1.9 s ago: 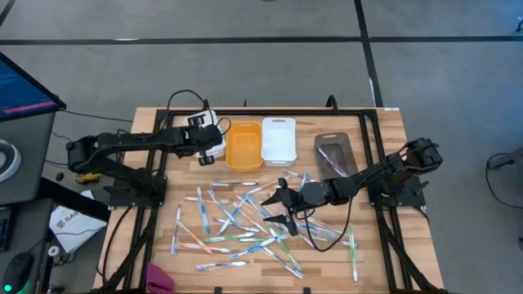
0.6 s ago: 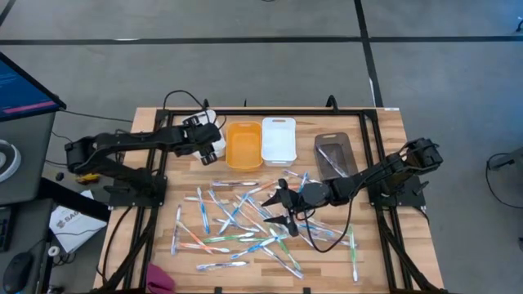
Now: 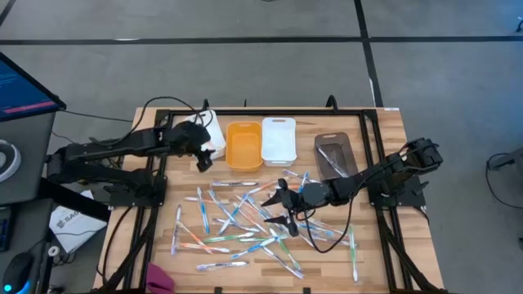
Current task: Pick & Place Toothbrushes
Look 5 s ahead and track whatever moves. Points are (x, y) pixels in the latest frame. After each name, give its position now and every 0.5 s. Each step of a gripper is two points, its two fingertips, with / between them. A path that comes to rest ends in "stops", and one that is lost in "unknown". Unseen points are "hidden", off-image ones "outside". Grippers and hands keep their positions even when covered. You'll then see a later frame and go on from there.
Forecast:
robot's left gripper: (210, 142)/(215, 152) (214, 152)/(218, 162) (215, 160)/(219, 171) (216, 164)/(219, 175) (219, 183)/(218, 194) (217, 193)/(216, 204) (222, 192)/(221, 204) (223, 192)/(222, 203) (223, 192)/(222, 203) (224, 191)/(223, 203) (228, 189)/(225, 202)
robot's right gripper: (264, 221)/(262, 207) (264, 221)/(262, 207) (266, 225)/(263, 210) (266, 225)/(263, 210) (265, 224)/(263, 209) (269, 221)/(267, 208) (293, 212)/(294, 200) (304, 205)/(307, 193) (305, 205)/(307, 197) stops

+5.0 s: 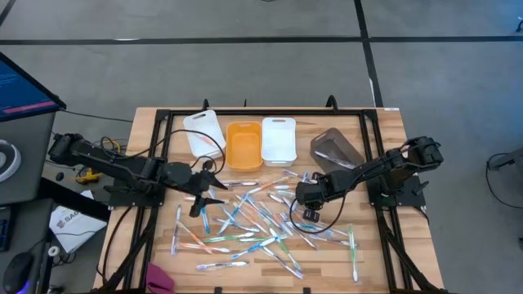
green toothbrush: hidden (299, 207) (284, 207) (268, 207) (259, 197) (258, 195) (256, 194) (254, 192) (253, 189) (241, 178) (241, 165)
robot's left gripper: (228, 189)/(225, 202) (229, 186)/(227, 198) (232, 184)/(230, 197) (234, 180)/(231, 193) (251, 183)/(249, 196) (259, 183)/(256, 197) (261, 185)/(258, 198) (263, 187)/(262, 191) (263, 187)/(263, 188) (250, 178)/(250, 179) (243, 154)/(243, 155)
robot's right gripper: (308, 201)/(308, 201) (312, 202)/(312, 201) (300, 201)/(300, 200) (267, 202)/(267, 201) (259, 195)/(259, 194) (259, 196)/(259, 195) (257, 192)/(257, 191) (258, 193)/(258, 192) (268, 204)/(270, 190) (282, 206)/(283, 192) (283, 207)/(283, 192)

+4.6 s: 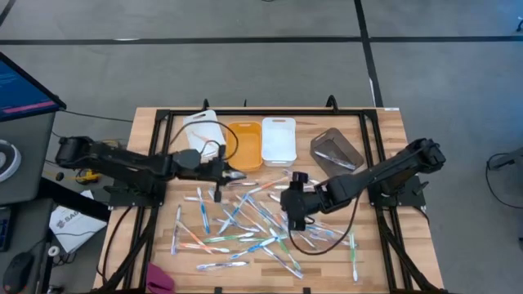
green toothbrush: (239, 175) (242, 163) (244, 150) (247, 141) (246, 142) (245, 143) (245, 146) (245, 148) stops
robot's left gripper: (246, 174)/(246, 174) (241, 149)/(241, 150) (240, 133)/(240, 134) (252, 141)/(252, 141) (248, 138)/(248, 138) (245, 139)/(244, 140) (244, 139)/(242, 142) (239, 136)/(237, 141) (245, 157)/(245, 163) (243, 177)/(240, 184) (242, 181)/(240, 188)
robot's right gripper: (283, 206)/(284, 192) (283, 209)/(283, 194) (282, 214)/(280, 198) (281, 213)/(280, 198) (281, 214)/(280, 199) (281, 214)/(280, 199) (281, 214)/(280, 199) (281, 214)/(280, 199) (282, 210)/(284, 195) (293, 209)/(292, 195) (301, 192)/(300, 178)

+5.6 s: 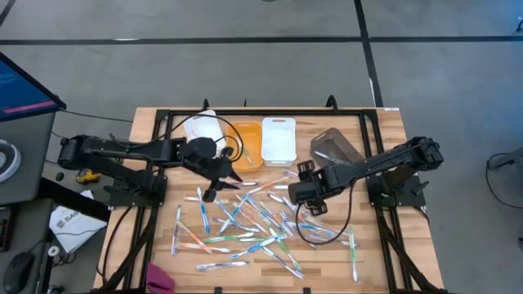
robot's left gripper: (241, 183)/(239, 189) (227, 188)/(225, 195) (225, 193)/(222, 199) stops
robot's right gripper: (306, 194)/(302, 182) (304, 190)/(302, 179) (302, 192)/(299, 184) (302, 197)/(298, 190) (301, 197)/(297, 190) (301, 197)/(297, 191) (301, 201)/(297, 194) (302, 200)/(298, 195) (299, 197)/(298, 195) (297, 194)/(297, 194) (278, 163)/(278, 162)

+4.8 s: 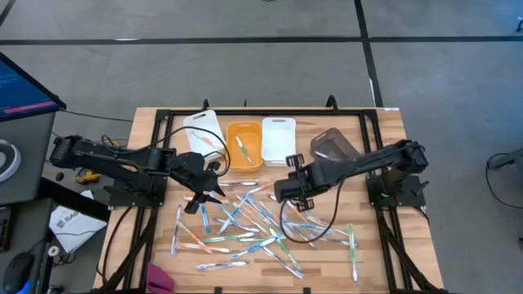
robot's right gripper: (291, 179)/(291, 178) (272, 139)/(272, 138) (272, 128)/(272, 128) (272, 134)/(273, 133) (277, 134)/(278, 134) (278, 136)/(280, 134) (276, 136)/(279, 135) (274, 134)/(276, 132) (276, 147)/(277, 144) (271, 175)/(272, 172) (261, 191)/(262, 187)

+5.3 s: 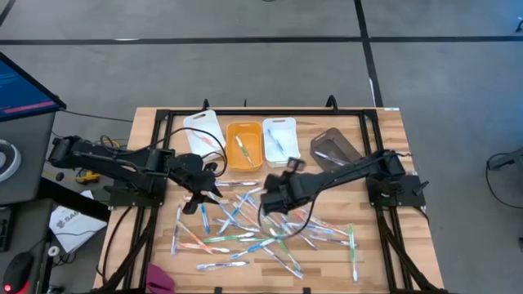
green toothbrush: (353, 253) (353, 253) (353, 253) (353, 253) (353, 253) hidden hidden hidden (353, 253) (346, 254) (332, 231)
robot's left gripper: (221, 198)/(218, 204) (221, 198)/(218, 204) (221, 198)/(218, 204) (221, 198)/(218, 204) (224, 198)/(221, 204) (231, 196)/(228, 202) (232, 195)/(229, 201) (233, 195)/(230, 201) (236, 191)/(233, 197) (227, 185)/(224, 192) (224, 183)/(221, 190)
robot's right gripper: (286, 179)/(287, 176) (304, 187)/(306, 184) (306, 195)/(311, 186) (323, 226)/(331, 217) (352, 244)/(363, 239) (349, 257)/(361, 254) (349, 265)/(359, 263) (351, 263)/(358, 262) (351, 266)/(352, 265) (348, 268)/(349, 267) (332, 232)/(333, 232)

